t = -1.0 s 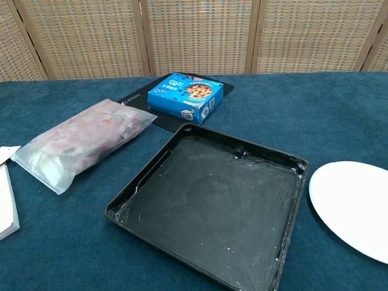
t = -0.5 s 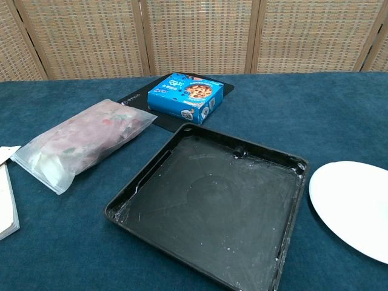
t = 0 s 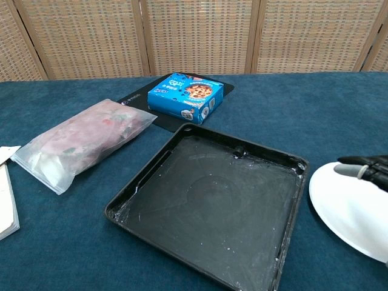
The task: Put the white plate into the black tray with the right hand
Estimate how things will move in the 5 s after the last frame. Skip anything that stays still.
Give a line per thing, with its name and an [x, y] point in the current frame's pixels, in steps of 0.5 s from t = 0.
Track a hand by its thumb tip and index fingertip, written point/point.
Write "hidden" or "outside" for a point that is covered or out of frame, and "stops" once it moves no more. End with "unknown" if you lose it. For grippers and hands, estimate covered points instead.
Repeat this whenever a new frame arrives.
white plate: [375, 213] [375, 213] [374, 205] [373, 185] [375, 166] [377, 122] [331, 73] [210, 73] [192, 142] [191, 181] [206, 201]
right robot hand: [386, 264]/[335, 169] [377, 276]/[324, 188] [378, 256]/[337, 195] [383, 220]/[363, 186] [387, 203]/[384, 187] outside outside [241, 50]/[234, 42] [214, 124]/[207, 121] [239, 170]/[172, 128] [297, 166]/[225, 107]

